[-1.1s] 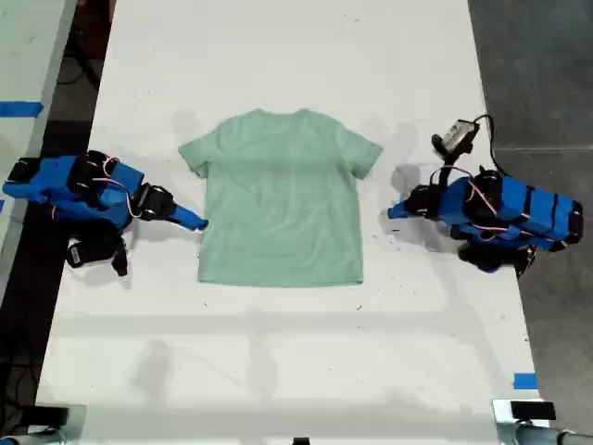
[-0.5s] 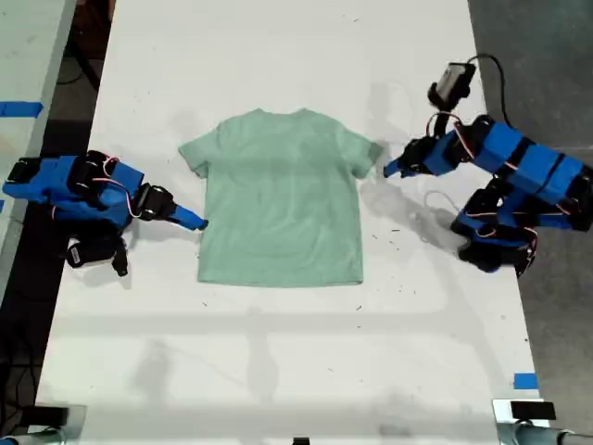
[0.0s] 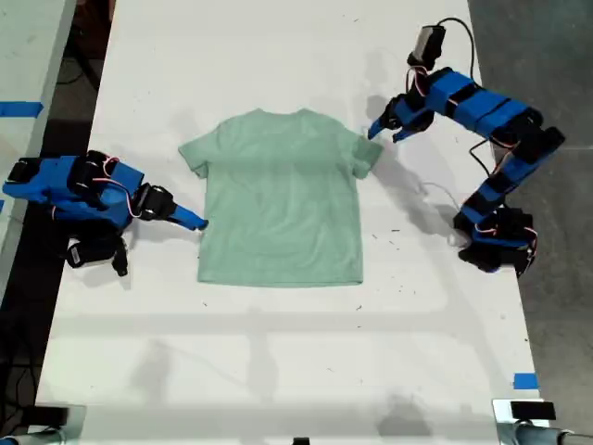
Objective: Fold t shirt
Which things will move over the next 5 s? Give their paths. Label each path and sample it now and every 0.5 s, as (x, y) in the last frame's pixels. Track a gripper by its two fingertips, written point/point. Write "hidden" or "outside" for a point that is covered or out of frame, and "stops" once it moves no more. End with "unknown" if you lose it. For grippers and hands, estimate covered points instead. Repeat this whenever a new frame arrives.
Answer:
robot's right gripper: (399, 134)/(382, 129) (393, 144)/(382, 141) (379, 137)/(378, 136) (315, 159)/(314, 159) (334, 138)/(319, 139) (387, 210)/(386, 210) (390, 221)/(389, 221) stops

